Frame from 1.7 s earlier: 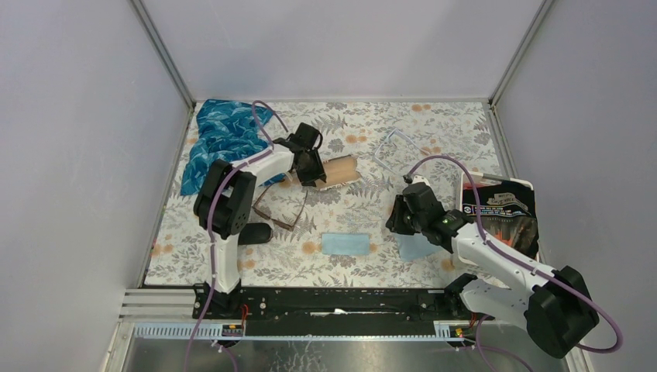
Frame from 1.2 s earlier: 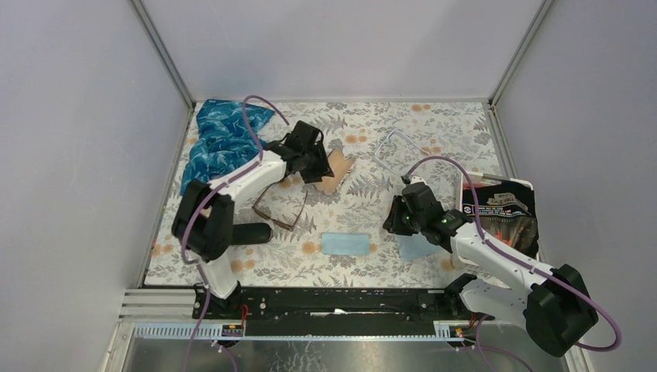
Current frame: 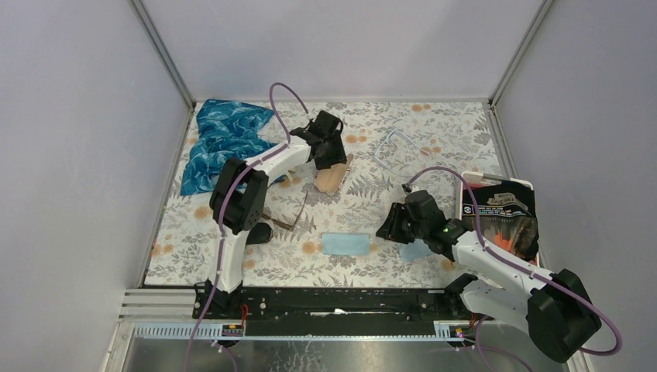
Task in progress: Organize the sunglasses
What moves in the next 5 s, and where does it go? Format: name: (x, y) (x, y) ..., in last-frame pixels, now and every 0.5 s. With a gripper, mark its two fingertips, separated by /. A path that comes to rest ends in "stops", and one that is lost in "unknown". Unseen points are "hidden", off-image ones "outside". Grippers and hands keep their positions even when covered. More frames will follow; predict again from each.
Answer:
robot's left gripper: (330, 166)/(343, 162) (338, 182)/(348, 180) (341, 191)/(351, 190) (337, 185)/(350, 184) (313, 232)/(330, 230) (316, 246)/(331, 244) (326, 246)/(338, 243) (332, 247)/(333, 247) stops
robot's right gripper: (377, 233)/(383, 235) (379, 236)/(385, 237) (379, 238)/(384, 239) (378, 238)/(384, 239) (373, 239)/(380, 241) (369, 241)/(376, 243) (363, 239)/(370, 240) (363, 239)/(369, 241) (364, 240)/(372, 242) (360, 242)/(363, 242) (364, 242)/(364, 242)

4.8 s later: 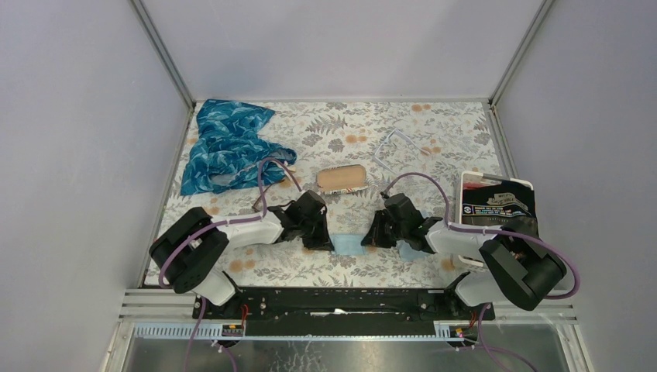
folded light blue cleaning cloth: (346, 244) (348, 228) (345, 197) (342, 183) (343, 185) (344, 186) stops
robot's left gripper: (334, 249)/(334, 249) (340, 232)/(340, 232) (337, 190)/(337, 190) (333, 185)/(333, 185) (330, 189)/(330, 189) (330, 191)/(330, 191) (329, 191)/(329, 191) (328, 194)/(328, 194) stops
robot's right gripper: (363, 243)/(363, 243) (360, 225)/(360, 225) (352, 188)/(352, 188) (351, 176)/(351, 176) (355, 179)/(355, 179) (357, 182)/(357, 182) (361, 192)/(361, 192) stops

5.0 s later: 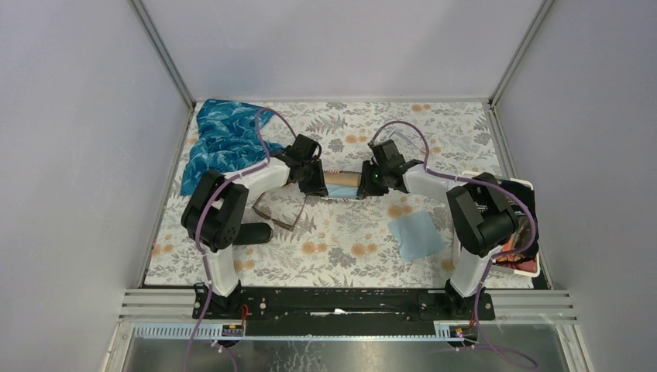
brown sunglasses: (280, 211) (280, 211) (280, 211) (281, 211) (290, 219) (313, 238) (317, 242) (317, 241) (319, 239) (320, 238) (326, 241)
robot's left gripper: (323, 193)/(326, 192) (324, 188)/(327, 187) (310, 172)/(313, 171) (289, 208)/(304, 206) (309, 223)/(310, 223) (332, 251)/(336, 251) (320, 238)/(328, 238) (280, 251)/(287, 248) (278, 247)/(284, 244) (293, 238)/(299, 236) (308, 231)/(314, 229)
robot's right gripper: (359, 193)/(363, 193) (357, 184)/(367, 185) (368, 169)/(385, 170) (378, 195)/(397, 196) (376, 195)/(396, 196) (373, 200)/(392, 201) (367, 221)/(385, 223) (343, 239)/(361, 239) (337, 241)/(349, 240) (338, 238)/(342, 238) (330, 240)/(334, 239)

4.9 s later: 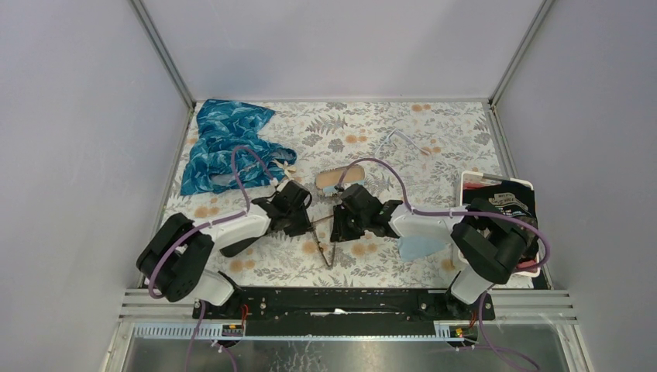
brown sunglasses: (325, 240) (328, 244) (332, 243) (332, 243) (332, 243) (340, 235) (343, 232) (344, 232) (345, 232) (348, 230) (352, 227)
robot's left gripper: (306, 232)/(312, 230) (319, 230)/(324, 228) (311, 234)/(316, 233) (308, 240)/(313, 238) (317, 243)/(322, 242) (325, 245)/(330, 244) (333, 246)/(338, 245) (317, 237)/(321, 236) (303, 233)/(309, 231) stops
robot's right gripper: (331, 239)/(335, 239) (328, 244)/(334, 242) (342, 225)/(353, 221) (350, 230)/(368, 221) (352, 228)/(360, 224) (353, 230)/(354, 230) (346, 230)/(354, 228) (337, 228)/(360, 223) (337, 235)/(360, 229) (338, 237)/(355, 232) (344, 232)/(354, 229)

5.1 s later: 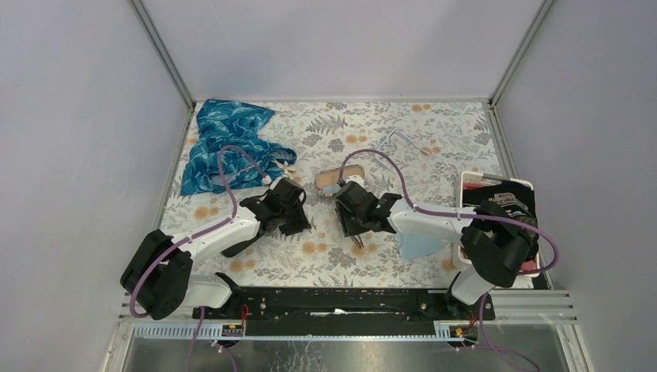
brown sunglasses: (352, 226) (363, 223) (373, 222) (377, 222) (377, 222) (377, 222) (377, 222) (377, 222) (377, 222) (376, 223) (373, 227)
robot's left gripper: (303, 229)/(310, 226) (322, 199)/(331, 194) (340, 191)/(350, 186) (347, 197)/(356, 192) (322, 198)/(331, 193) (317, 180)/(325, 174) (321, 183)/(332, 177) (325, 186)/(335, 181) (327, 188)/(336, 183) stops
robot's right gripper: (345, 230)/(355, 227) (365, 221)/(374, 220) (373, 220)/(384, 219) (375, 217)/(387, 217) (368, 197)/(384, 197) (350, 170)/(374, 168) (355, 184)/(377, 184) (368, 213)/(389, 212) (371, 220)/(385, 219) (372, 221)/(382, 220) (370, 226)/(376, 225)

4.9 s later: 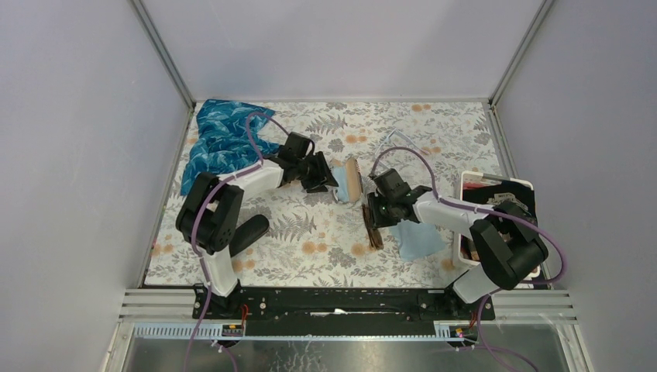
brown sunglasses: (373, 226) (373, 233) (359, 240) (351, 244) (355, 241) (366, 234) (364, 234) (357, 236) (352, 238) stops
robot's right gripper: (370, 226)/(376, 225) (369, 232)/(377, 230) (348, 237)/(358, 234) (345, 241)/(353, 238) (353, 249)/(357, 247) (370, 238)/(370, 238) (377, 231)/(377, 231) (341, 237)/(357, 230) (341, 237)/(359, 229) (347, 240)/(359, 236) (348, 238)/(353, 237)

